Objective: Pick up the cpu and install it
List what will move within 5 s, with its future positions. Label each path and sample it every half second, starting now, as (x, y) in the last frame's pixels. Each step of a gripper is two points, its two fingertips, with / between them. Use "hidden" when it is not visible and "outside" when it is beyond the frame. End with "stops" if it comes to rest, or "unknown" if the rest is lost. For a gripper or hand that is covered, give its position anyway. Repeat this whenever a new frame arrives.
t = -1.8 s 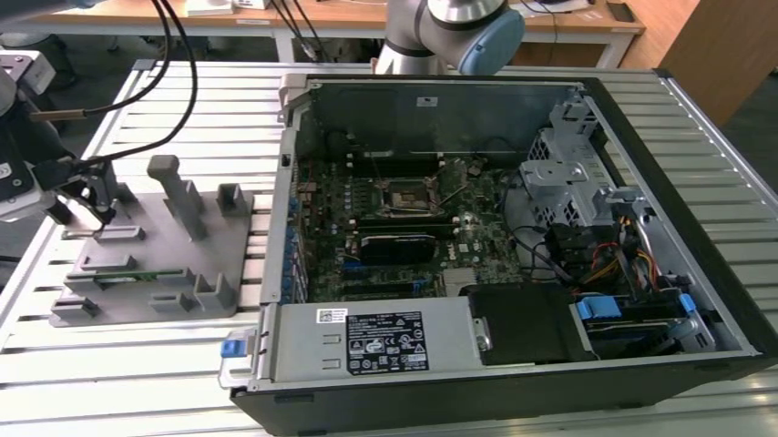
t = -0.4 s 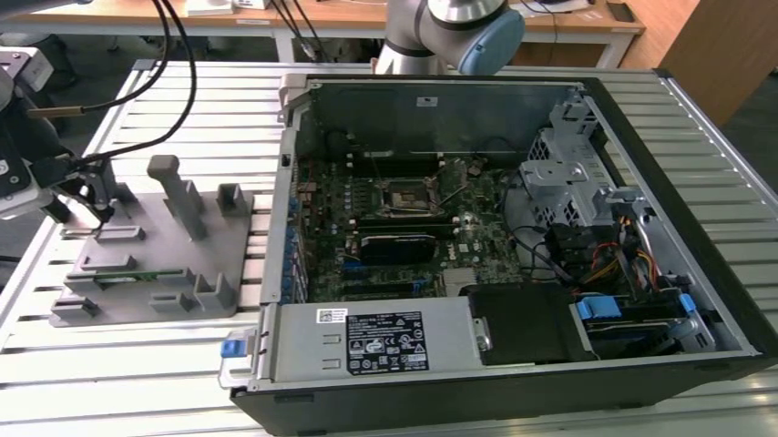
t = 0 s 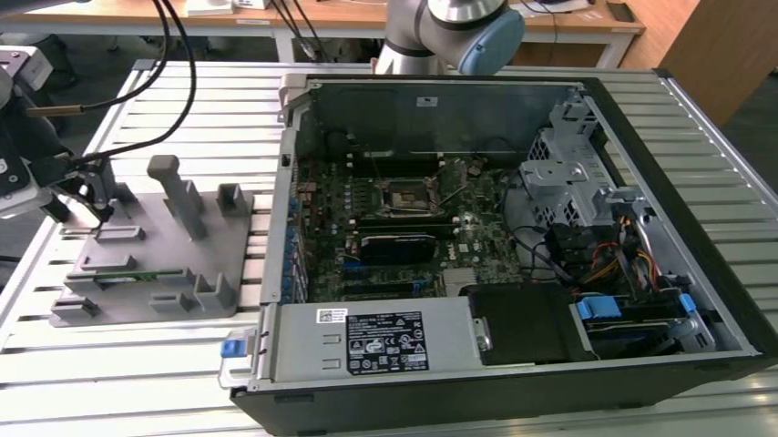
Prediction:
square silver CPU: (81, 222) (81, 221) (80, 220) (79, 218) (79, 218) (78, 218) (78, 217) (77, 216) (75, 213) (72, 209) (70, 206)
gripper: (105, 226)/(68, 227) (105, 225)/(67, 226) (104, 224)/(66, 225) (104, 224)/(66, 225) (103, 224)/(66, 224) (103, 223)/(65, 224) (102, 222)/(65, 223) (101, 221)/(63, 221) (100, 219)/(62, 219) (98, 216)/(59, 216) (95, 212)/(56, 213)

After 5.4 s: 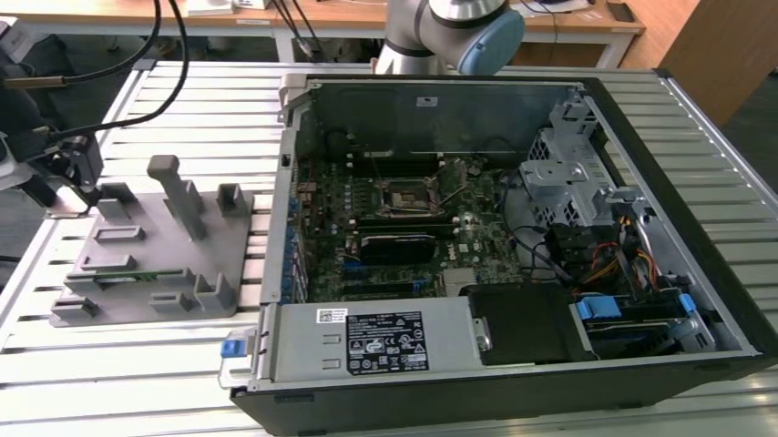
square silver CPU: (68, 204) (67, 202) (66, 201) (65, 199) (64, 199) (63, 198) (62, 197) (61, 196) (60, 194) (58, 192) (55, 190)
gripper: (94, 210)/(55, 211) (93, 209)/(53, 209) (92, 207)/(52, 208) (91, 206)/(51, 207) (90, 205)/(50, 206) (89, 204)/(49, 205) (89, 204)/(49, 204) (88, 202)/(48, 203) (87, 201)/(46, 201) (85, 199)/(44, 199) (83, 196)/(42, 196)

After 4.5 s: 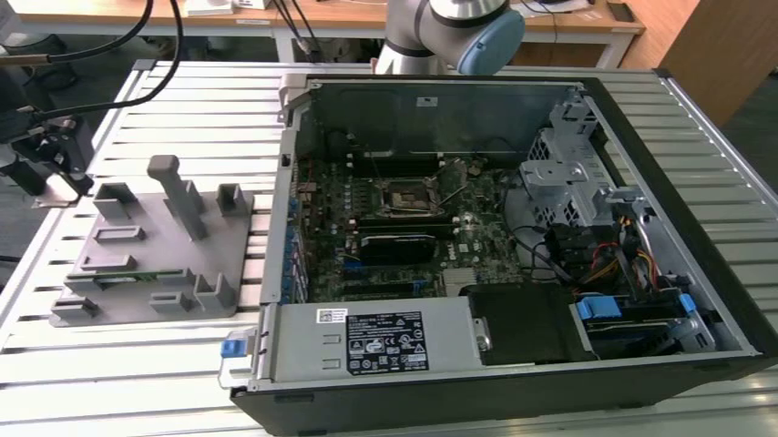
square silver CPU: (58, 192) (55, 190) (52, 187) (49, 183) (46, 180) (42, 175) (37, 170) (32, 164) (27, 159) (22, 152) (17, 146)
gripper: (85, 199)/(44, 199) (83, 196)/(42, 196) (80, 193)/(39, 193) (77, 189)/(36, 189) (75, 187)/(33, 187) (72, 182)/(29, 182) (68, 177)/(24, 177) (64, 172)/(20, 172) (59, 166)/(15, 166) (55, 160)/(10, 160) (51, 154)/(5, 154)

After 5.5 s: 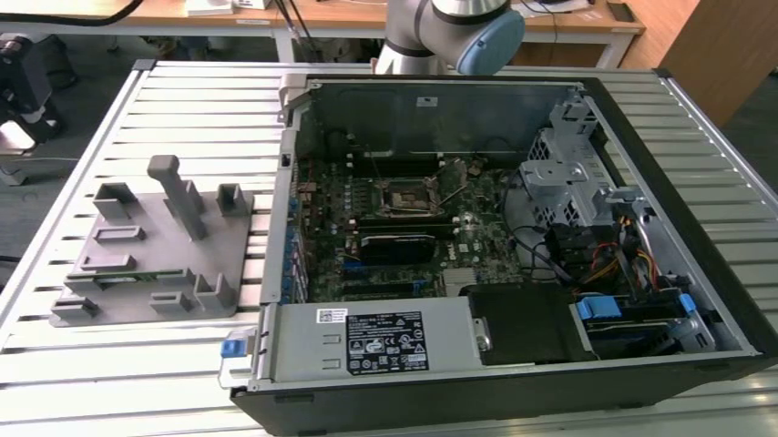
square silver CPU: (11, 138) (7, 133) (4, 127) (5, 126) (9, 126) (15, 126) (22, 126) (29, 126) (36, 126) (44, 126) (51, 126)
gripper: (47, 148)/(0, 148) (42, 141)/outside (38, 136)/outside (41, 136)/outside (46, 136)/outside (52, 136)/(4, 136) (58, 136)/(10, 136) (66, 136)/(19, 136) (74, 135)/(27, 135) (80, 135)/(33, 135) (87, 135)/(40, 135)

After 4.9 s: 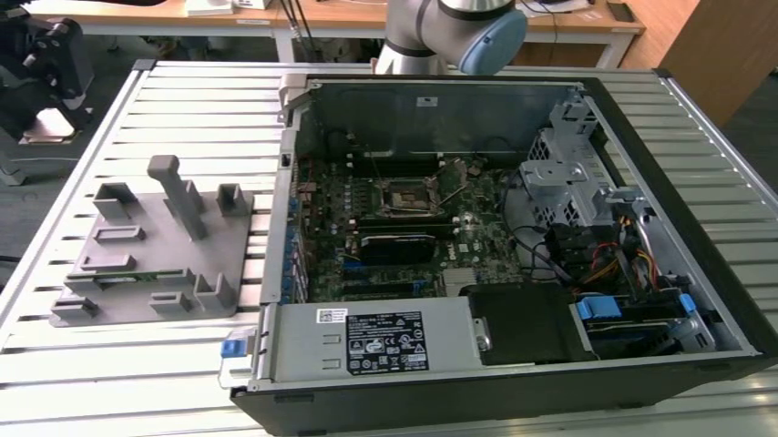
square silver CPU: (50, 126) (57, 127) (65, 127) (73, 127) (80, 127) (89, 127) (99, 128) (109, 129) (119, 129) (126, 129) (132, 129)
gripper: (85, 135)/(38, 135) (91, 135)/(45, 136) (98, 137)/(52, 137) (105, 138)/(59, 138) (114, 138)/(68, 138) (122, 138)/(76, 138) (132, 137)/(87, 138) (141, 137)/(96, 137) (151, 137)/(105, 137) (157, 137)/(112, 137) (163, 137)/(118, 137)

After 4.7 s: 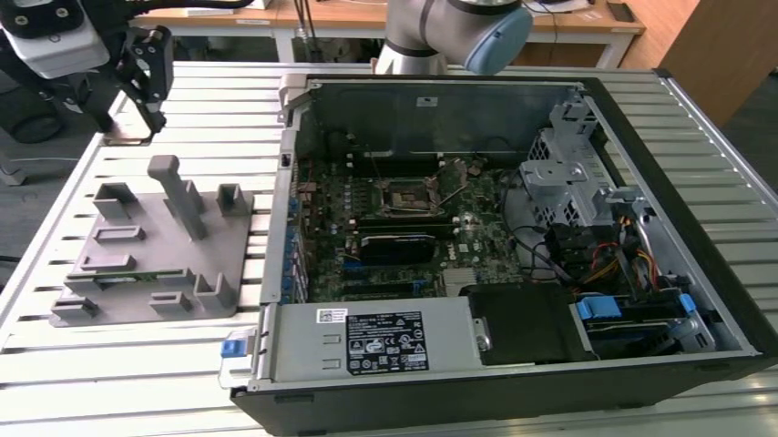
square silver CPU: (129, 129) (134, 130) (140, 130) (146, 130) (151, 130) (155, 131) (160, 131) (164, 131) (169, 131) (175, 132) (181, 132)
gripper: (160, 137)/(115, 137) (165, 137)/(121, 137) (171, 137)/(126, 137) (177, 137)/(132, 137) (183, 137)/(138, 137) (186, 137)/(142, 137) (191, 137)/(146, 137) (194, 137)/(150, 137) (199, 138)/(155, 138) (205, 138)/(161, 138) (211, 138)/(167, 138)

